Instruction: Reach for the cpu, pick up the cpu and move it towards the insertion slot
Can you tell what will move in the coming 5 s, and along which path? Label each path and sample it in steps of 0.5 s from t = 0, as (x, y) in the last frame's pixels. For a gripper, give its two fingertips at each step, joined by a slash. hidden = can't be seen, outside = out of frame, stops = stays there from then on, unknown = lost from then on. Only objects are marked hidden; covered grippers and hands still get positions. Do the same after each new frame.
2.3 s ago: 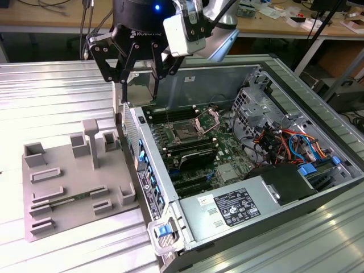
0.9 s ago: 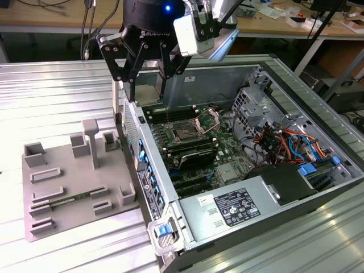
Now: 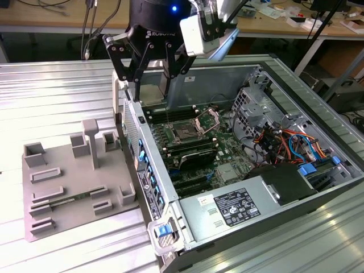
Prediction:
square silver CPU chip: (151, 94) (154, 94) (156, 94) (160, 94) (163, 94) (166, 94) (168, 94) (171, 93) (174, 93) (177, 93) (178, 93)
gripper: (162, 93)/(137, 96) (164, 93)/(140, 96) (167, 93)/(143, 96) (170, 93)/(146, 96) (173, 92)/(150, 96) (176, 92)/(153, 95) (179, 92)/(156, 95) (181, 92)/(158, 95) (183, 91)/(161, 95) (186, 91)/(164, 94) (188, 91)/(165, 94)

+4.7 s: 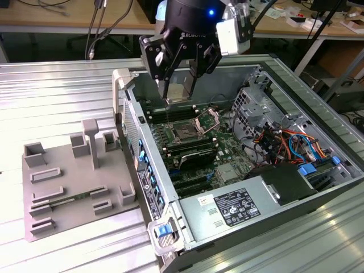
square silver CPU chip: (177, 93) (179, 93) (181, 93) (182, 93) (183, 94) (184, 94) (185, 94) (185, 94) (186, 94) stops
gripper: (187, 91)/(165, 94) (189, 91)/(167, 94) (191, 91)/(169, 94) (192, 91)/(170, 94) (193, 91)/(171, 94) (193, 92)/(172, 95) (193, 92)/(172, 95) (194, 92)/(172, 95) (194, 92)/(173, 96) (196, 93)/(175, 96) (197, 92)/(177, 95)

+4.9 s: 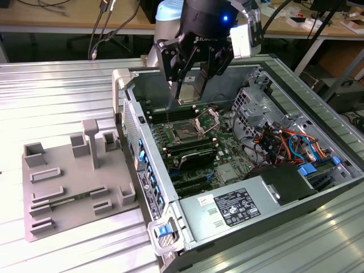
square silver CPU chip: (188, 94) (190, 94) (192, 94) (193, 94) (195, 94) (196, 94) (198, 94) (199, 94) stops
gripper: (197, 92)/(176, 95) (199, 92)/(178, 95) (200, 92)/(180, 95) (201, 92)/(181, 95) (203, 92)/(183, 95) (204, 92)/(184, 95) (205, 92)/(185, 95) (206, 92)/(187, 95) stops

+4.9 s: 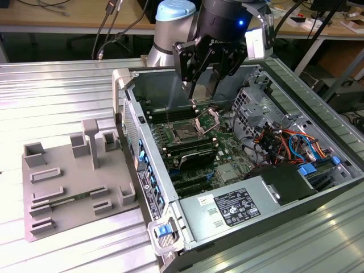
square silver CPU chip: (201, 94) (202, 94) (203, 94) (204, 94) (205, 94) (206, 94) (207, 94) (208, 94) stops
gripper: (209, 92)/(189, 95) (210, 92)/(190, 95) (210, 92)/(191, 95) (211, 92)/(192, 95) (212, 92)/(193, 95) (213, 92)/(194, 95) (214, 92)/(195, 95) (215, 93)/(197, 95) stops

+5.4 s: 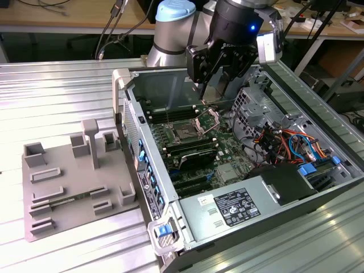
square silver CPU chip: (212, 94) (213, 94) (214, 94) (214, 94) (215, 94) (216, 94) (217, 94) (218, 94) stops
gripper: (218, 93)/(200, 96) (219, 93)/(201, 96) (220, 93)/(202, 96) (221, 93)/(202, 96) (222, 93)/(204, 96) (222, 93)/(205, 96) (223, 93)/(206, 96) (224, 93)/(207, 96) (225, 93)/(208, 96) (226, 92)/(209, 94) (227, 90)/(210, 93)

